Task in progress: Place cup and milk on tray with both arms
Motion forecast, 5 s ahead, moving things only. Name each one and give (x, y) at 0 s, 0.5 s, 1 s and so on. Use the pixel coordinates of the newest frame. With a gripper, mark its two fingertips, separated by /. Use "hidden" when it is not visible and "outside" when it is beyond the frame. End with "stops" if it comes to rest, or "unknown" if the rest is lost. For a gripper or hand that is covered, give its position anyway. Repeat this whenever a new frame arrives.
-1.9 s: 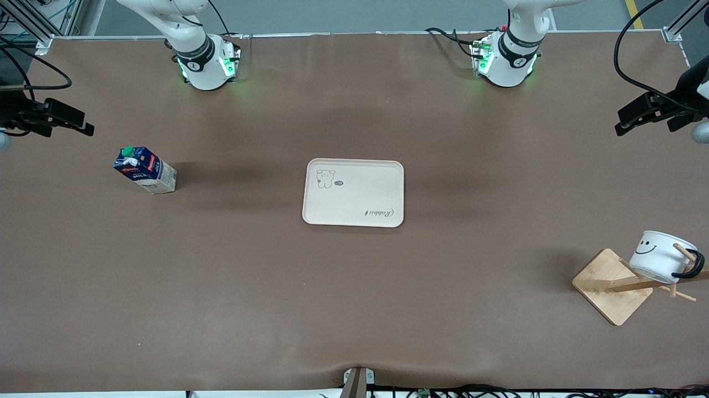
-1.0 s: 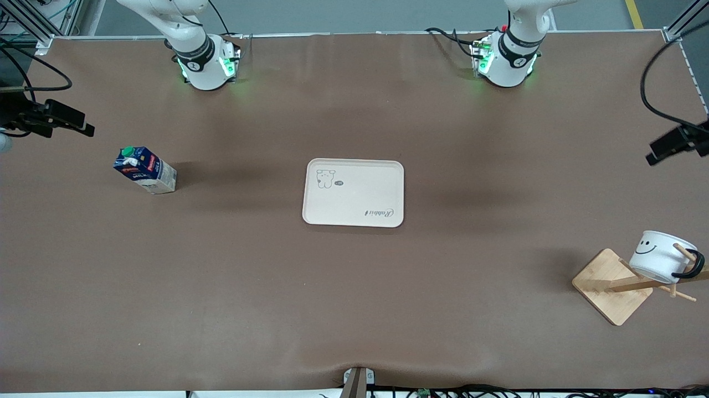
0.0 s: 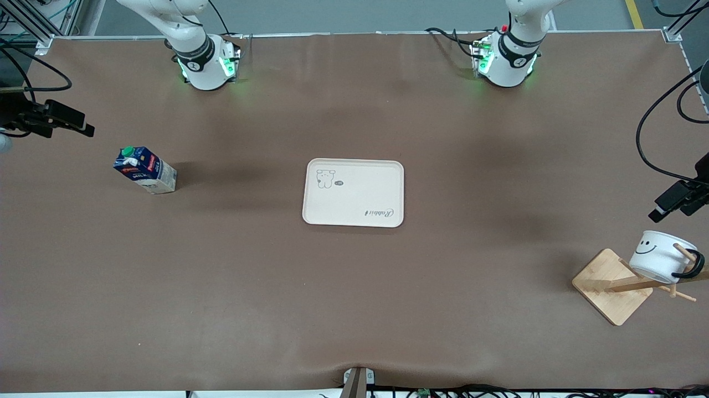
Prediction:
white smiley mug: (665, 256) (665, 256) (665, 257) (668, 260) (667, 258) (661, 251) (652, 240) (620, 231) (558, 219) (487, 204) (428, 187)
robot's left gripper: (655, 220)/(683, 213) (653, 231)/(681, 226) (650, 239)/(671, 237) (653, 242)/(664, 241) (652, 245)/(655, 245) (646, 239)/(648, 239) (641, 225)/(643, 226) (611, 218)/(613, 218) (556, 213)/(558, 212) (483, 203)/(484, 202) (413, 197)/(414, 195)
robot's right gripper: (53, 134)/(92, 133) (55, 136)/(94, 135) (59, 139)/(97, 138) (64, 143)/(101, 142) (69, 143)/(105, 143) (82, 152)/(116, 152) (80, 157)/(111, 160) (79, 158)/(110, 162) (83, 163)/(113, 169) (83, 163)/(111, 174) (79, 166)/(114, 175)

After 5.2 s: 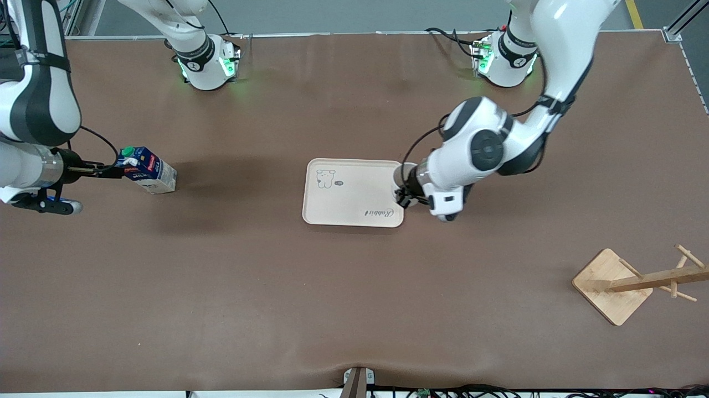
white smiley mug: (410, 181) (391, 175) stops
blue and white milk carton: (146, 170) (146, 170) (146, 170) (148, 163) (155, 149) (195, 149) (257, 160) (302, 167) (322, 171) (329, 175) (330, 175)
robot's left gripper: (398, 193)/(400, 191) (380, 184)/(381, 182) (377, 184)/(378, 181) (373, 194)/(380, 178) (378, 221)/(389, 192) (415, 233)/(424, 201) (479, 240)/(490, 205) (558, 241)/(573, 208) (596, 228)/(622, 200) (620, 223)/(655, 201) (609, 221)/(647, 204)
robot's right gripper: (85, 166)/(120, 171) (100, 161)/(134, 164) (109, 160)/(141, 163) (117, 161)/(139, 164) (123, 137)/(141, 137) (167, 141)/(186, 140) (237, 158)/(256, 158) (288, 157)/(305, 161) (309, 161)/(325, 166) (313, 160)/(337, 167) (308, 146)/(340, 157)

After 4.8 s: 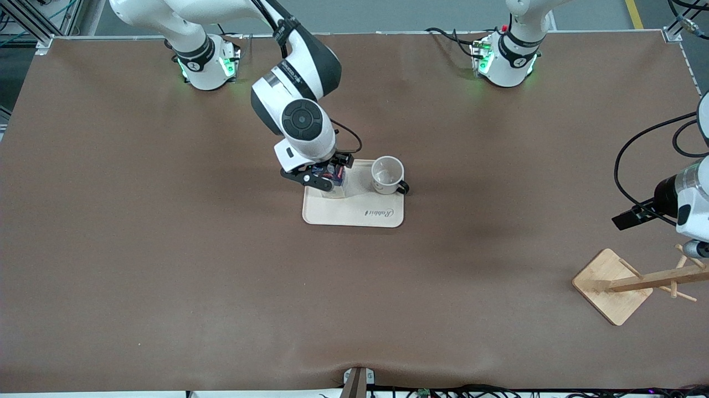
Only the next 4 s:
robot's left gripper: (617, 222)/(655, 203) (603, 214)/(644, 199) (600, 198)/(644, 183) (601, 170)/(652, 161) (602, 147)/(651, 143) (597, 126)/(645, 125) stops
robot's right gripper: (310, 153)/(341, 163) (304, 144)/(339, 156) (252, 151)/(287, 168) (158, 124)/(196, 136) (72, 139)/(115, 136) (48, 149)/(92, 145) (44, 139)/(88, 135) (36, 138)/(82, 135) (36, 138)/(83, 135)

